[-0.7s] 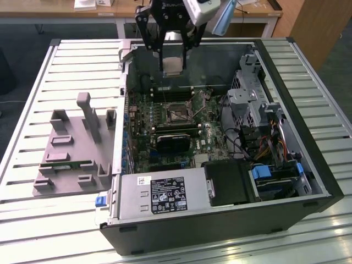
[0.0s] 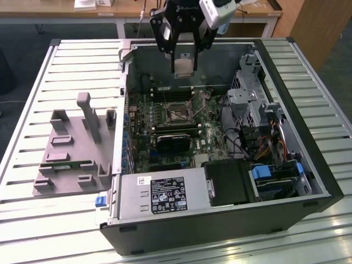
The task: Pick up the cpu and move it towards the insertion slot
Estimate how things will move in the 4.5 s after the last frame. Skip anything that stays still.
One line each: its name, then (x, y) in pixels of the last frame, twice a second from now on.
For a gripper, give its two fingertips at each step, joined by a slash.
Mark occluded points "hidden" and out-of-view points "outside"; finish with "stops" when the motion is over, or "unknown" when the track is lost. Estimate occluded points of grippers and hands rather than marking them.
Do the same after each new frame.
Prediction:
silver square cpu: (184, 67) (187, 70) (189, 71) (190, 71) (190, 69) (189, 65) (187, 62) (187, 60) (186, 58) (186, 56)
robot gripper: (173, 71)/(195, 69) (176, 74)/(198, 72) (179, 75)/(200, 73) (180, 75)/(201, 73) (180, 73)/(200, 71) (179, 69)/(199, 68) (178, 66)/(198, 64) (178, 64)/(197, 62) (177, 61)/(196, 60) (177, 59)/(195, 58)

